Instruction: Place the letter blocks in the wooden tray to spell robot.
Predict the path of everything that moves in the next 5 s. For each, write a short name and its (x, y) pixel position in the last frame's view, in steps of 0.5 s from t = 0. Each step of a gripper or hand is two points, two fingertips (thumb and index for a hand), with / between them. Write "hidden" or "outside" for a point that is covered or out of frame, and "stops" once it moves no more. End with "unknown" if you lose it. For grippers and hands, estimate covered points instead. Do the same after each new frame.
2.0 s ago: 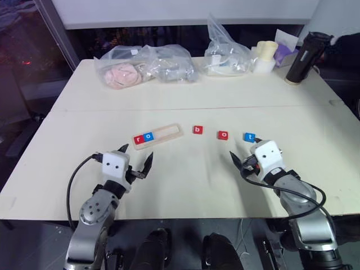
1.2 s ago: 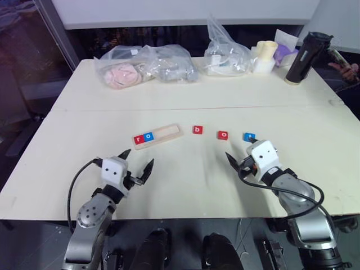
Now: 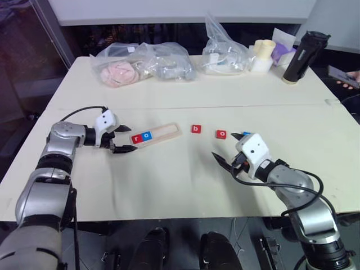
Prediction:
wooden tray: (155, 136) (156, 135) (156, 135) (163, 143) (169, 151) (177, 160) (190, 164) (202, 170) (199, 171) (195, 171) (191, 171)
red letter r block: (137, 139) (137, 138) (138, 138) (143, 144) (149, 150) (156, 157) (169, 160) (181, 168) (178, 169) (173, 171) (169, 172)
blue letter o block: (146, 136) (147, 135) (147, 135) (153, 142) (159, 149) (166, 157) (179, 161) (192, 168) (188, 169) (183, 169) (180, 169)
red letter b block: (196, 129) (197, 129) (197, 129) (197, 129) (198, 130) (198, 130) (202, 131) (202, 131) (197, 131) (191, 131) (187, 130)
red letter o block: (221, 134) (222, 134) (222, 134) (222, 135) (222, 136) (223, 136) (227, 137) (227, 137) (222, 136) (216, 135) (211, 134)
blue letter t block: (247, 136) (247, 136) (247, 137) (248, 137) (249, 138) (249, 138) (254, 140) (254, 140) (249, 139) (243, 137) (238, 136)
smartphone: (344, 77) (348, 78) (344, 80) (346, 79) (347, 78) (349, 76) (354, 78) (354, 76) (348, 74) (339, 70) (334, 67)
left gripper: (132, 130)/(138, 148) (133, 132)/(139, 150) (133, 132)/(140, 149) (140, 138)/(144, 155) (147, 143)/(149, 161) (155, 150)/(154, 169) (167, 153)/(167, 172) (178, 160)/(179, 181) (169, 164)/(171, 185) (157, 168)/(160, 191) (146, 172)/(149, 196)
right gripper: (211, 152)/(231, 134) (212, 153)/(232, 135) (213, 154)/(233, 136) (212, 154)/(232, 136) (212, 154)/(232, 136) (212, 154)/(232, 136) (211, 157)/(232, 140) (211, 156)/(232, 140) (205, 152)/(225, 135) (197, 146)/(217, 130) (185, 140)/(205, 125)
human hand: (347, 73)/(337, 82) (351, 74)/(343, 82) (347, 76)/(337, 84) (349, 75)/(339, 83) (350, 75)/(341, 82) (352, 74)/(343, 82) (358, 77)/(350, 84) (358, 76)/(350, 82) (351, 73)/(343, 79) (342, 68)/(334, 75) (336, 64)/(327, 71)

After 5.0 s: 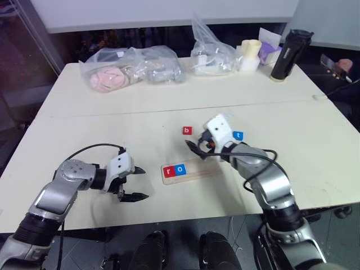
red letter b block: (187, 130) (186, 130) (185, 130) (184, 129) (225, 144) (238, 161) (238, 164) (238, 164) (239, 164) (231, 165) (214, 165)
left gripper: (146, 172)/(149, 196) (144, 168)/(150, 191) (143, 164)/(151, 187) (142, 161)/(152, 182) (147, 163)/(154, 186) (148, 164)/(155, 188) (149, 164)/(156, 187) (149, 162)/(156, 185) (149, 164)/(156, 187) (150, 165)/(156, 189) (151, 165)/(157, 190)
right gripper: (185, 140)/(205, 125) (182, 137)/(200, 126) (180, 135)/(195, 128) (178, 133)/(190, 129) (221, 149)/(232, 142) (233, 165)/(244, 159) (231, 158)/(247, 143) (244, 178)/(245, 154) (241, 175)/(240, 156) (232, 171)/(232, 159) (216, 171)/(215, 159)
human hand: (336, 64)/(327, 71) (335, 63)/(327, 71) (334, 62)/(327, 71) (332, 61)/(326, 70) (339, 63)/(332, 71) stops

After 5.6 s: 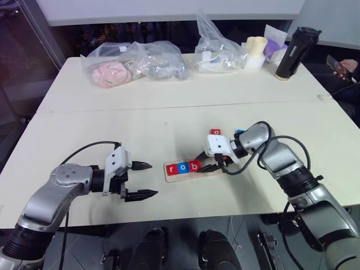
red letter o block: (215, 133) (215, 133) (215, 133) hidden hidden hidden (214, 133) (213, 132) (216, 133) (220, 135) (231, 144)
left gripper: (152, 167)/(158, 192) (152, 166)/(158, 192) (153, 166)/(159, 191) (153, 166)/(159, 190) (154, 165)/(160, 190) (155, 165)/(161, 190) (155, 164)/(162, 189) stops
right gripper: (197, 172)/(195, 159) (198, 174)/(195, 156) (197, 172)/(193, 148) (193, 154)/(194, 131) (194, 157)/(195, 134) (193, 155)/(196, 133) (202, 133)/(212, 117) (202, 133)/(222, 125) (207, 137)/(225, 130) (214, 138)/(227, 133) (226, 148)/(238, 140)

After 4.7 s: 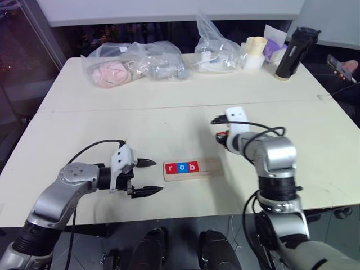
red letter o block: (222, 136) (233, 149) (236, 160) (236, 164) (237, 164) (225, 158) (213, 161) (208, 164) stops
left gripper: (157, 163)/(164, 188) (158, 160)/(165, 186) (160, 155)/(166, 181) (161, 149)/(167, 177) stops
right gripper: (217, 138)/(228, 134) (227, 152)/(240, 143) (229, 165)/(244, 148) (240, 174)/(243, 151) (236, 178)/(236, 155) (225, 166)/(226, 152) (213, 168)/(214, 155) (209, 171)/(209, 158) (209, 173)/(209, 159) (211, 169)/(211, 151) (215, 162)/(215, 138)
human hand: (342, 63)/(335, 72) (343, 63)/(335, 73) (343, 63)/(336, 73) (339, 62)/(334, 72) (343, 64)/(336, 73) (342, 64)/(335, 73) (345, 65)/(338, 74) (347, 66)/(340, 75) stops

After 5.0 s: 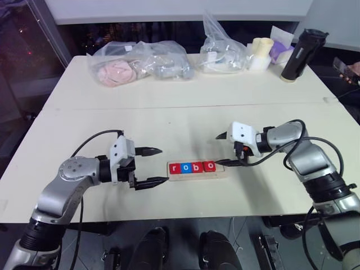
red letter o block: (209, 166) (208, 166) (205, 167) stops
blue letter t block: hidden (244, 135) (245, 135) (245, 135) (245, 135) (241, 134) (239, 140) (240, 156) (240, 165) stops
smartphone: (346, 71) (344, 70) (344, 70) (344, 71) (342, 70) (340, 69) (339, 70) (337, 71) stops
left gripper: (163, 151)/(169, 178) (163, 150)/(170, 178) (164, 150)/(170, 177) (164, 150)/(171, 177) (166, 150)/(173, 177) (168, 149)/(174, 176) stops
right gripper: (215, 162)/(215, 138) (216, 165)/(218, 142) (211, 168)/(212, 145) (219, 144)/(228, 124) (230, 134)/(247, 124) (234, 136)/(249, 132) (233, 143)/(246, 137) (231, 159)/(247, 149) (235, 166)/(249, 151) (238, 169)/(244, 155) (241, 173)/(240, 160)
human hand: (348, 66)/(341, 76) (346, 66)/(338, 75) (346, 66)/(339, 75) (346, 66)/(338, 76) (345, 66)/(337, 75) (343, 64)/(335, 75) (341, 64)/(333, 75) (339, 66)/(331, 76) (336, 69)/(329, 79) stops

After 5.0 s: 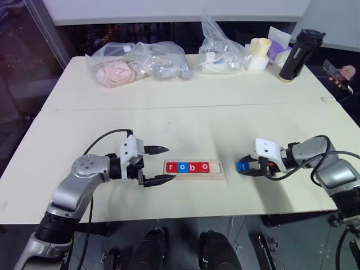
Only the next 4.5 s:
blue letter t block: (242, 167) (230, 165) (222, 165) (219, 166) (216, 166) (216, 166) (216, 166) (215, 167) stops
right gripper: (241, 173)/(240, 160) (228, 172)/(228, 159) (220, 172)/(220, 159) (217, 172)/(217, 159) (215, 173)/(214, 160) (214, 166)/(215, 150) (214, 156)/(216, 135) (215, 157)/(219, 135) (215, 162)/(220, 139) (213, 163)/(218, 140)

